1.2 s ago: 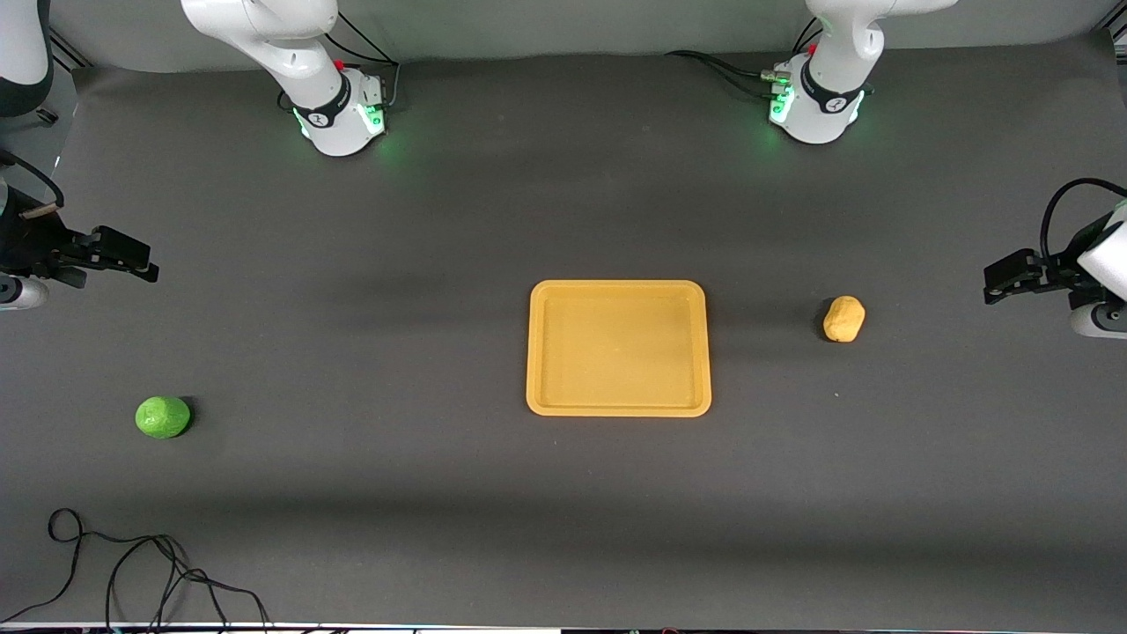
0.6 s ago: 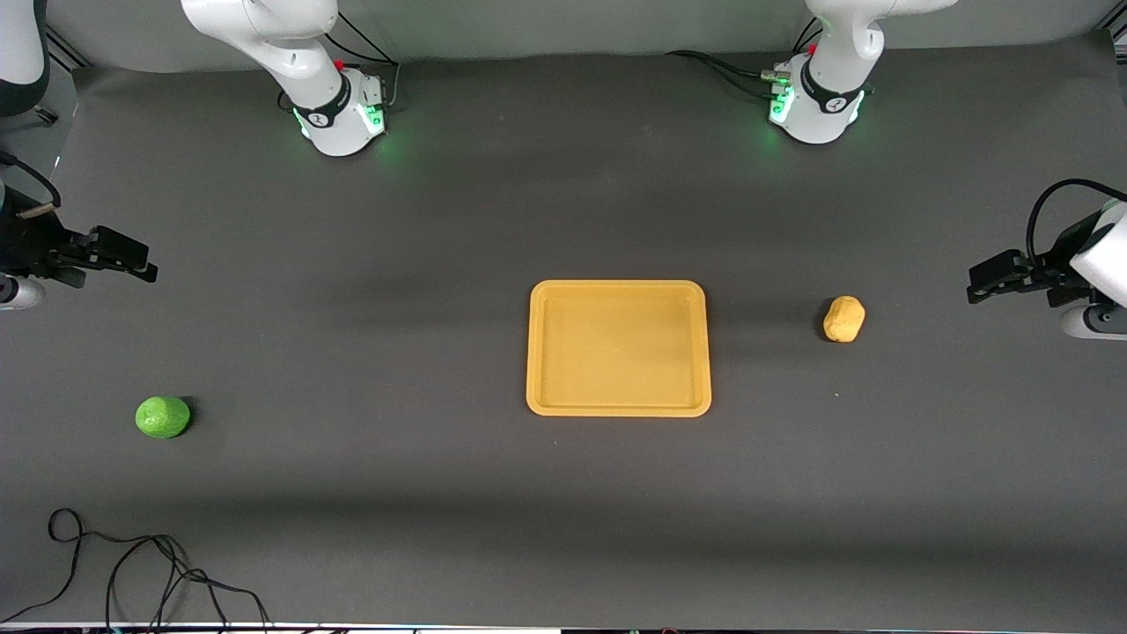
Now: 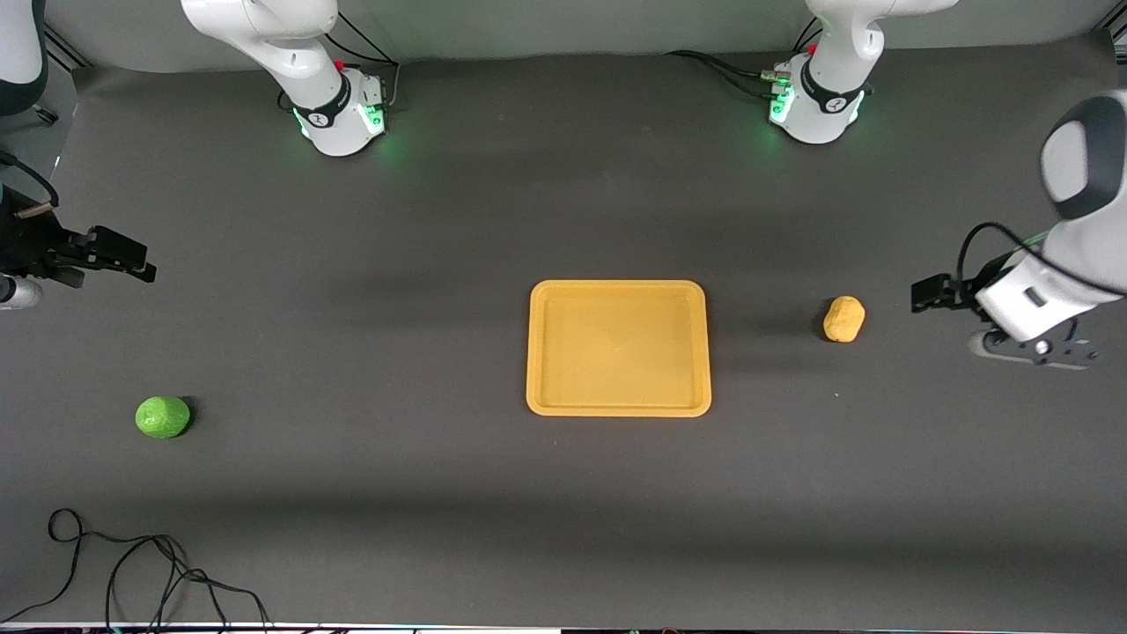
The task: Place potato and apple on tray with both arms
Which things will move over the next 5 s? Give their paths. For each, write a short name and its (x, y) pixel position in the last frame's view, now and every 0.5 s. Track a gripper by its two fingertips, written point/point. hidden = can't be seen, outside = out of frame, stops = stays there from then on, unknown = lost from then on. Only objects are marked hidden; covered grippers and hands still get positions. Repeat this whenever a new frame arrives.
yellow potato: (843, 319) (843, 319) (845, 318) (840, 322) (754, 354) (686, 366) stops
green apple: (162, 416) (162, 416) (162, 416) (162, 416) (162, 416) (162, 416) (162, 416) (161, 416) (157, 421) (123, 404) (142, 351)
robot's left gripper: (915, 307)/(979, 316) (850, 317)/(899, 325) (820, 315)/(860, 327) (825, 321)/(852, 328) (716, 366)/(746, 367) (673, 359)/(704, 360) (666, 359)/(713, 359) (683, 356)/(733, 356) (861, 304)/(928, 307) (929, 278)/(1001, 286) (955, 262)/(1030, 271)
robot's right gripper: (85, 281)/(150, 276) (83, 282)/(148, 277) (74, 286)/(139, 283) outside/(66, 305) (7, 352)/(71, 345) (84, 400)/(134, 394) (133, 400)/(177, 397) (135, 404)/(179, 401) (138, 418)/(169, 414) (124, 423)/(155, 417) (64, 327)/(102, 322)

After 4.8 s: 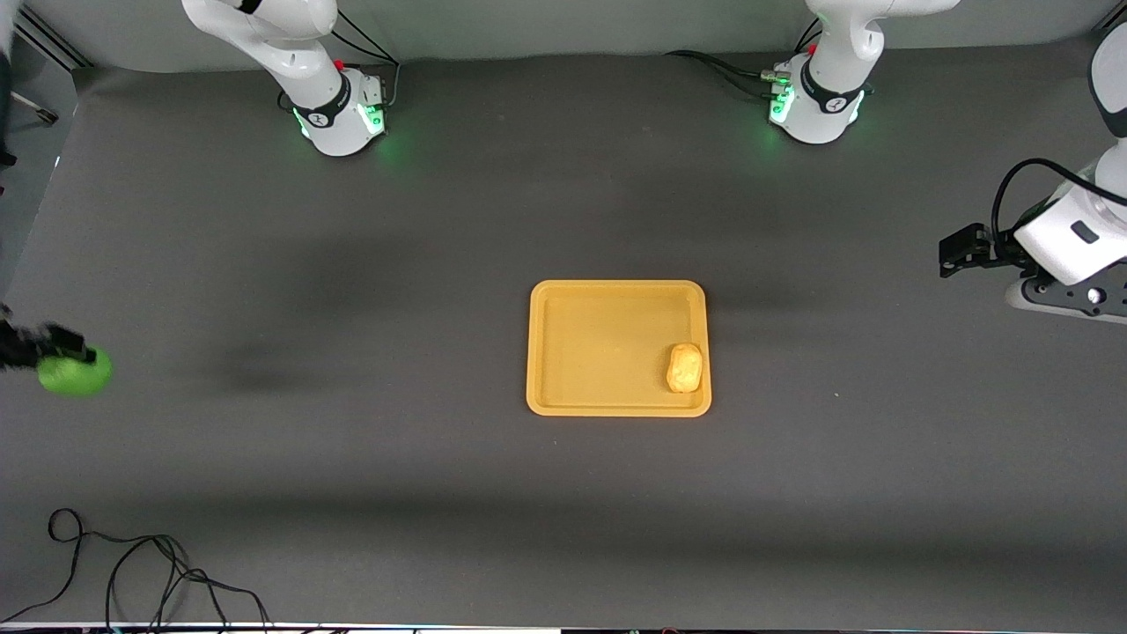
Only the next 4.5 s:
green apple: (74, 368) (264, 320) (419, 296) (505, 318) (592, 340) (614, 347) stops
robot's left gripper: (946, 270)/(1020, 280) (962, 253)/(1037, 261) (962, 259)/(1039, 267) (955, 259)/(1029, 267) (950, 258)/(1022, 266) stops
robot's right gripper: (56, 365)/(94, 358) (188, 305)/(227, 305) (453, 262)/(493, 270) (590, 278)/(625, 287) (595, 330)/(625, 338) (598, 336)/(630, 344) (584, 315)/(634, 329) (428, 273)/(490, 288) (242, 277)/(304, 284) (104, 285)/(166, 284)

